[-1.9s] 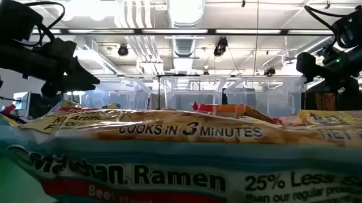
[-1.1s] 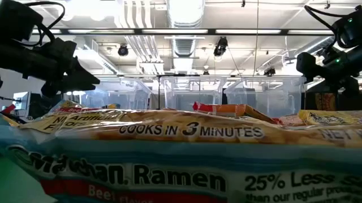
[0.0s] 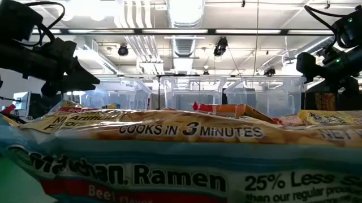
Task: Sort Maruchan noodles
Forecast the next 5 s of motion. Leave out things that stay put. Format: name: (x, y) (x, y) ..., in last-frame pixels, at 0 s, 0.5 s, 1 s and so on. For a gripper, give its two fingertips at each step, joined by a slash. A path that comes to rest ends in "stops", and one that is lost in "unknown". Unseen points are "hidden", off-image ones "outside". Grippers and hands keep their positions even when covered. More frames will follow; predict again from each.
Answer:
robot's left gripper: (96, 87)/(99, 83) (96, 87)/(99, 83) (96, 87)/(99, 83) (96, 87)/(99, 83) (96, 87)/(99, 83) (97, 84)/(100, 79) (103, 70)/(104, 63) (87, 79)/(89, 72) (59, 94)/(63, 86) (53, 95)/(61, 85) (55, 95)/(63, 84)

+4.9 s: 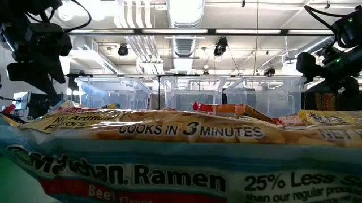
yellow and blue ramen packet: (78, 114) (78, 114) (78, 114) (80, 117) (77, 118) (75, 116) (81, 100) (103, 67) (121, 61) (127, 72) (125, 81)
robot's left gripper: (54, 95)/(62, 84) (68, 89)/(75, 78) (60, 107)/(71, 94) (72, 119)/(80, 104) (73, 126)/(79, 114) (74, 116)/(75, 114) (85, 83)/(85, 83) (103, 42)/(103, 42) (120, 51)/(120, 51) (120, 66)/(121, 66) (117, 71)/(117, 70)

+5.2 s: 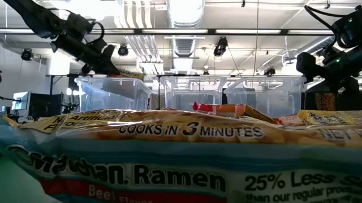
yellow and blue ramen packet: (123, 85) (126, 97) (125, 98) (124, 99) (124, 100) (124, 104) (123, 107) stops
robot's left gripper: (119, 76)/(119, 76) (125, 89)/(125, 89) (123, 93)/(123, 92) (121, 92)/(123, 91) (121, 91)/(123, 89) (122, 82)/(125, 80) (141, 68)/(143, 65) (149, 54)/(151, 49) (146, 51)/(150, 43) (135, 38)/(138, 23) (141, 54)/(150, 36)

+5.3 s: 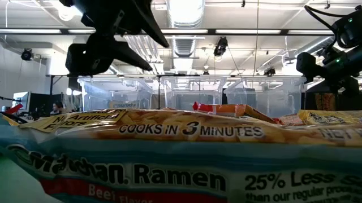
clear plastic bin: (193, 99) (193, 99) (192, 99) (189, 99) (186, 99) stops
robot's left gripper: (155, 68)/(168, 51) (195, 42)/(209, 23) (202, 36)/(216, 17) (193, 49)/(208, 32) (187, 57)/(202, 42) (172, 64)/(187, 51) (180, 69)/(193, 59) (181, 70)/(194, 60) (182, 73)/(194, 64) (186, 85)/(199, 76) (195, 103)/(209, 94)
robot's right gripper: (299, 90)/(310, 94) (299, 90)/(310, 94) (283, 85)/(290, 95) (281, 80)/(286, 92) (279, 55)/(283, 66) (287, 22)/(289, 36) (268, 25)/(270, 37) (250, 22)/(252, 34) (248, 21)/(250, 36) (250, 23)/(255, 41) (255, 48)/(263, 65)

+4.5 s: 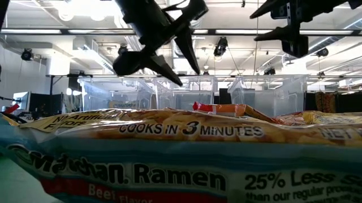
red and orange ramen packet: (234, 114) (234, 114) (234, 114) (233, 115) (233, 114) (234, 111) (234, 108) stops
robot's left gripper: (186, 85)/(199, 76) (195, 103)/(209, 94) (197, 108)/(211, 99) (198, 108)/(212, 99) (207, 103)/(220, 93) (208, 102)/(221, 92) (212, 84)/(224, 79) (223, 96)/(234, 89) (224, 102)/(235, 96) (226, 104)/(237, 96) (228, 101)/(243, 89)
robot's right gripper: (250, 23)/(255, 41) (255, 48)/(263, 65) (259, 84)/(269, 98) (266, 118)/(275, 126) (262, 117)/(268, 121) (268, 138)/(274, 140) (266, 140)/(272, 141) (265, 139)/(271, 140) (262, 138)/(267, 138) (257, 135)/(262, 136) (257, 135)/(262, 136)

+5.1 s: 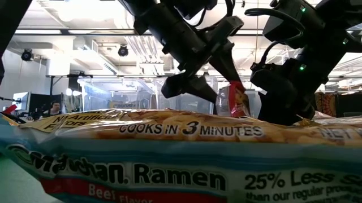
red and orange ramen packet: (234, 105) (234, 105) (227, 112) (228, 113) (230, 104) (227, 77) (217, 48) (198, 51) (186, 70) (184, 82) (185, 91)
robot's left gripper: (223, 104)/(239, 92) (226, 96)/(244, 80) (215, 121)/(235, 110) (220, 120)/(233, 113) (224, 106)/(231, 102) (220, 79)/(225, 75) (213, 42)/(217, 39) (190, 49)/(193, 48) (180, 67)/(181, 67) (182, 85)/(182, 86) (185, 88)/(185, 90)
robot's right gripper: (257, 135)/(262, 136) (258, 137)/(263, 137) (259, 139)/(264, 139) (260, 137)/(265, 138) (278, 127)/(280, 130) (288, 103)/(289, 108) (292, 103)/(292, 108) (288, 105)/(288, 107) stops

